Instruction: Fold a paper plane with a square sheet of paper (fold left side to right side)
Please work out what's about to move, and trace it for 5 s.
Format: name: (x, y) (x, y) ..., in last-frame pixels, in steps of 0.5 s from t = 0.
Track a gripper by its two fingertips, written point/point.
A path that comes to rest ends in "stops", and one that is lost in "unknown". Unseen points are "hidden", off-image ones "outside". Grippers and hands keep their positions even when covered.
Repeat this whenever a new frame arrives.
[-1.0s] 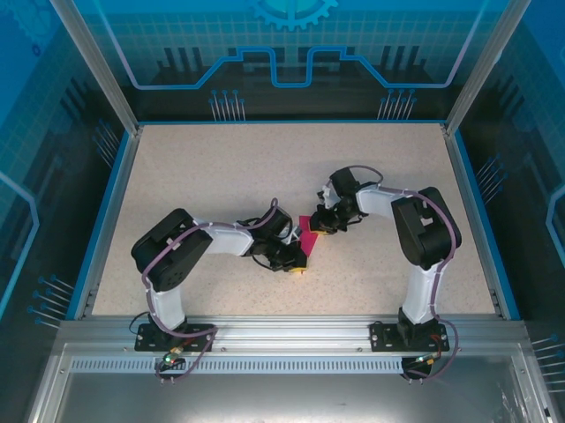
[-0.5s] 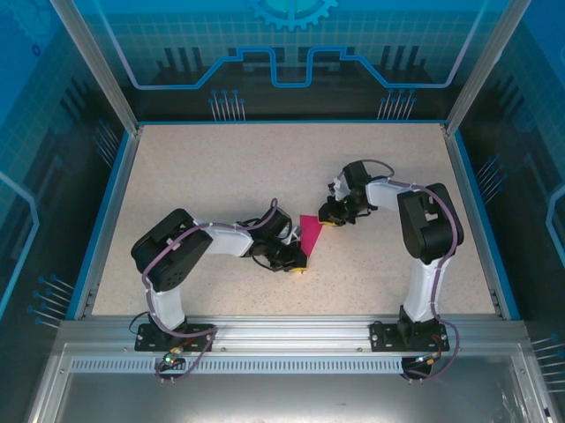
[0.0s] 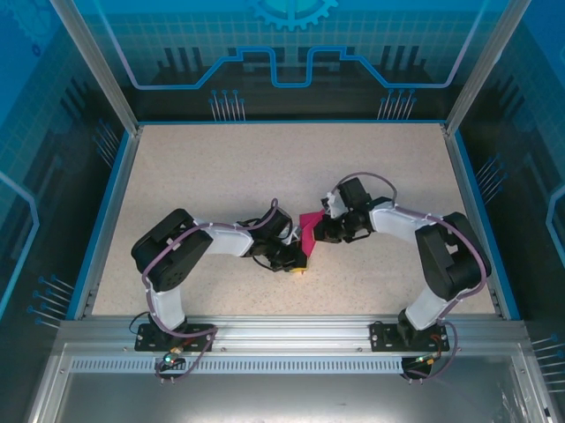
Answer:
pink paper plane: (309, 236) (309, 238) (309, 238) (309, 238) (309, 237) (310, 236) (303, 235) (294, 239) (305, 247) stops
robot's left gripper: (306, 270)/(306, 270) (306, 270)/(306, 270) (306, 270)/(306, 270) (304, 271)/(308, 270) (289, 241)/(305, 240) (267, 238)/(286, 237) (256, 236)/(277, 234) (237, 227)/(262, 223) stops
robot's right gripper: (314, 238)/(315, 238) (306, 251)/(307, 251) (308, 244)/(310, 244) (323, 214)/(326, 215) (312, 219)/(329, 220) (308, 242)/(321, 242) (312, 232)/(312, 232) (311, 248)/(311, 248) (318, 239)/(330, 240) (307, 258)/(323, 257) (302, 258)/(310, 257)

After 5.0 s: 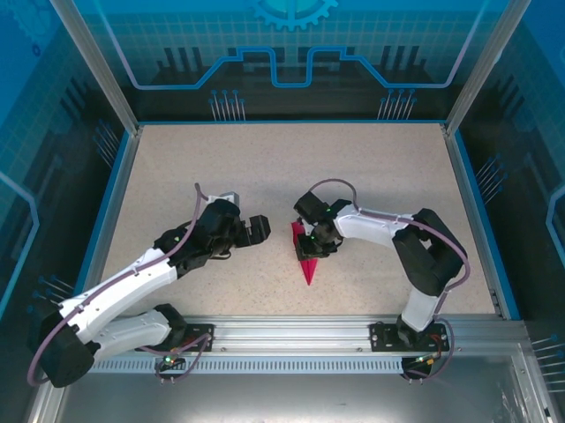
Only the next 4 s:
pink paper plane: (305, 248) (305, 242) (313, 183) (312, 185) stops
robot's left gripper: (235, 230)/(264, 225) (229, 232)/(259, 226) (230, 226)/(259, 228) (234, 222)/(262, 234) (228, 223)/(258, 230) (218, 217)/(247, 214) (184, 200)/(216, 193) (187, 205)/(218, 206) (180, 199)/(210, 197)
robot's right gripper: (303, 258)/(310, 257) (305, 248)/(305, 248) (312, 191)/(312, 191) (309, 193)/(311, 193) (306, 197)/(312, 197) (308, 186)/(323, 184) (361, 198)/(395, 195) (383, 217)/(414, 220) (373, 201)/(403, 200)

